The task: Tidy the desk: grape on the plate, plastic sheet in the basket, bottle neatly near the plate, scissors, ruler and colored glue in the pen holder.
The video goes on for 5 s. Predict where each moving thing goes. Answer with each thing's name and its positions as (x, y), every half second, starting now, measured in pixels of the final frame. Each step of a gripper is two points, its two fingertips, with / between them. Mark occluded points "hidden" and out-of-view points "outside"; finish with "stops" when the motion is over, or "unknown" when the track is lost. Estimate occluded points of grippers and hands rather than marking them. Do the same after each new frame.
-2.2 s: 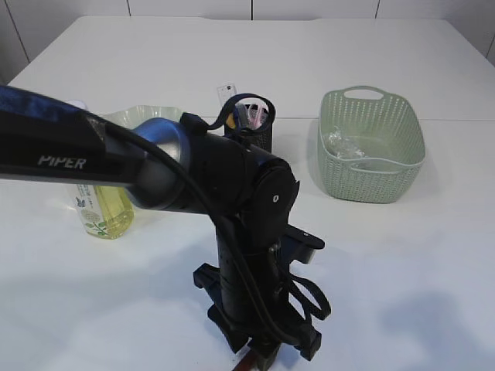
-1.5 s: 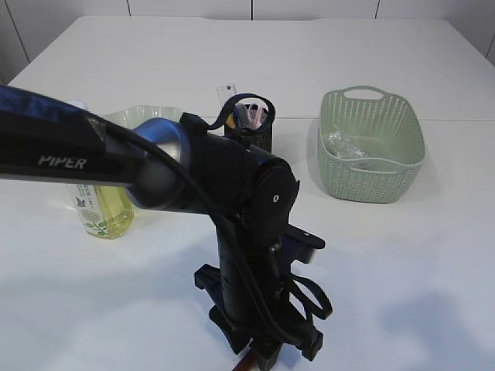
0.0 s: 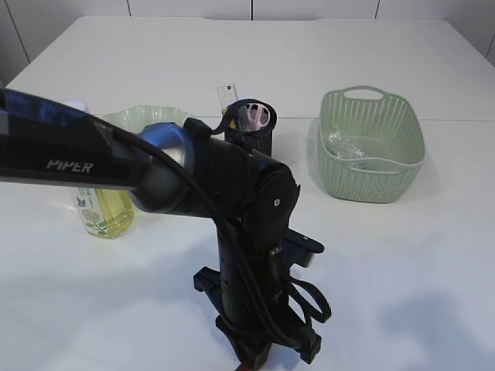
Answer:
red glue pen: (251, 359) (252, 353) (264, 302) (276, 249) (269, 110) (253, 63) (245, 55) (246, 72) (246, 75) (246, 74) (248, 94)
robot's left gripper: outside (262, 365)/(269, 369) (271, 314)/(278, 318) (283, 264)/(289, 267) (289, 128)/(295, 129) (255, 58)/(261, 58) (274, 60)/(279, 60) (263, 73)/(268, 74) (260, 77)/(266, 78) (260, 76)/(267, 77) (257, 74)/(267, 75)

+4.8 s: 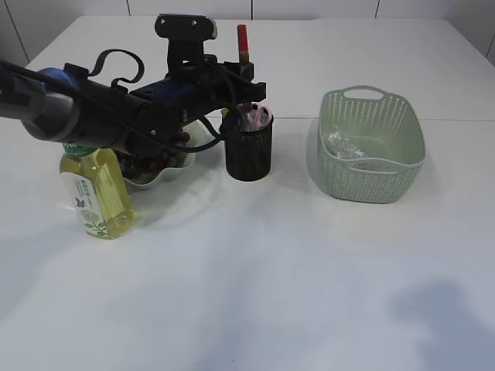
red glue pen: (245, 72) (254, 139) stops
robot's left gripper: (257, 74)/(266, 75) (256, 74)/(267, 75) (243, 78)/(256, 79) (198, 61)/(220, 62) (70, 48)/(107, 52) outside stops

